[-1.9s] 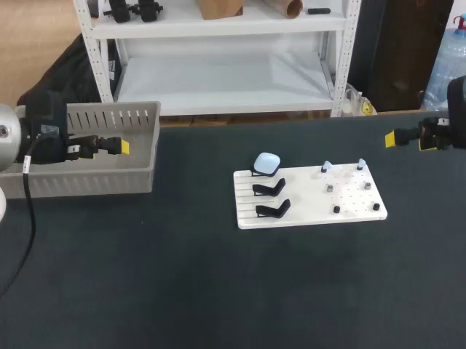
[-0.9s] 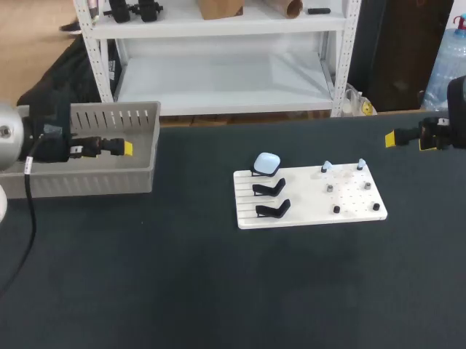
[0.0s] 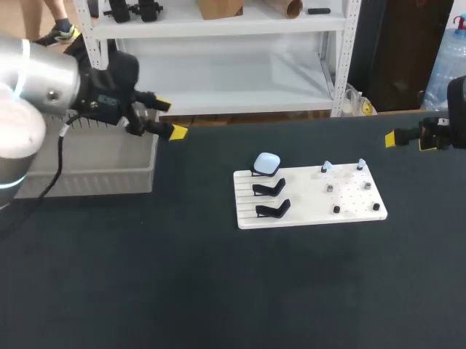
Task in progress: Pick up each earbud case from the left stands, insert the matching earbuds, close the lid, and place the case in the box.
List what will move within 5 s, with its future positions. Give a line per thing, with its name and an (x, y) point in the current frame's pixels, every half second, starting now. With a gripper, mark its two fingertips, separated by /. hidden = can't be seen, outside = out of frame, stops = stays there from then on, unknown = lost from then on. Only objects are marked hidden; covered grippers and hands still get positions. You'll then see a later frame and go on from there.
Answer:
light blue earbud case: (267, 163) (267, 163) (267, 163) (267, 163) (267, 163) (267, 163) (267, 163) (267, 163) (267, 162) (263, 147) (268, 148)
robot's left gripper: (169, 109)/(183, 132) (212, 118)/(216, 146) (230, 134)/(234, 159) (244, 148)/(245, 168) (252, 157)/(252, 169) (258, 158)/(259, 171) (261, 158)/(262, 170) (266, 160)/(267, 171) (267, 163)/(268, 170) (264, 149)/(264, 156) (271, 147)/(270, 155)

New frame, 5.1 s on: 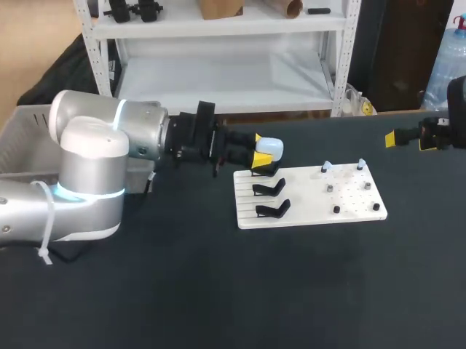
light blue earbud case: (269, 149) (269, 150) (269, 150) (272, 150) (288, 149) (291, 151) (291, 153) stops
robot's left gripper: (272, 148)/(272, 157) (271, 148)/(272, 158) (271, 148)/(272, 158) (273, 148)/(274, 157) (293, 147)/(293, 157) (294, 150)/(295, 159) stops
robot's right gripper: (389, 143)/(421, 146) (389, 143)/(421, 146) (389, 143)/(421, 146) (389, 143)/(421, 146) (388, 143)/(420, 146) (369, 147)/(400, 146) (345, 162)/(375, 156) (320, 165)/(352, 157) (301, 169)/(333, 161) (295, 166)/(327, 159) (294, 163)/(327, 158)

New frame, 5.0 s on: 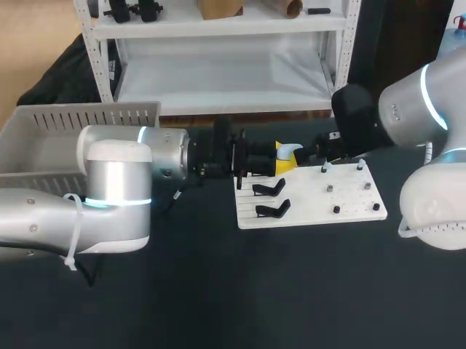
robot's right gripper: (294, 163)/(327, 158) (294, 159)/(327, 154) (298, 140)/(331, 133) (350, 134)/(383, 117) (366, 164)/(399, 141) (358, 173)/(390, 152) (359, 170)/(376, 159) (358, 170)/(373, 162) (359, 169)/(370, 162) (361, 168)/(367, 164) (361, 163)/(367, 160)

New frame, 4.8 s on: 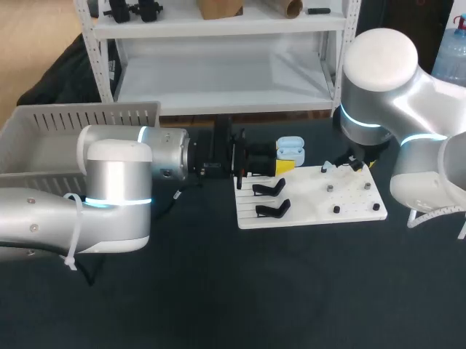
light blue earbud: (361, 164) (366, 150) (361, 139) (341, 132) (323, 139) (309, 143) (303, 144) (292, 143) stops
robot's right gripper: (361, 167)/(367, 164) (366, 156)/(373, 153) (358, 142)/(366, 138) (339, 138)/(347, 134) (325, 133)/(334, 131) (307, 152)/(316, 153) (300, 143)/(308, 144) (296, 145)/(304, 147) stops

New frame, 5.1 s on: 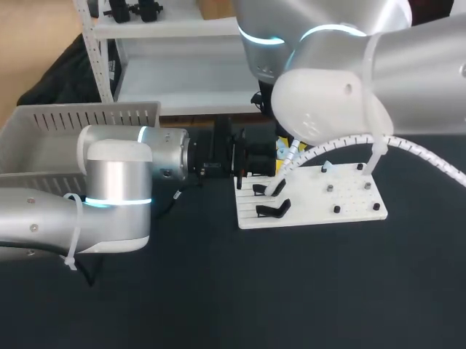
robot's right gripper: (295, 146)/(302, 148) (295, 147)/(303, 149) (295, 149)/(302, 152) (292, 146)/(305, 150) (310, 121)/(325, 127) (350, 116)/(371, 120) (352, 136)/(374, 140) (338, 152)/(358, 158) (328, 157)/(347, 162) (322, 162)/(340, 167) (325, 163)/(337, 168)

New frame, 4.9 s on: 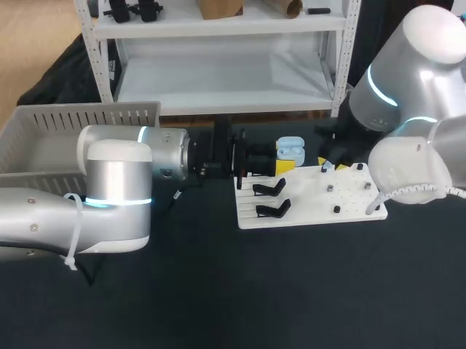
light blue earbud: (327, 166) (327, 166) (327, 166) (327, 166) (327, 166) (331, 163) (343, 147) (354, 124) (350, 123) (333, 124) (299, 133)
robot's right gripper: (324, 163)/(336, 167) (325, 166)/(338, 171) (326, 164)/(337, 169) (326, 165)/(337, 169) (326, 167)/(333, 169) (329, 164)/(335, 166) (342, 147)/(349, 150) (354, 123)/(361, 124) (347, 121)/(356, 121) (327, 119)/(335, 119) (295, 135)/(303, 134)

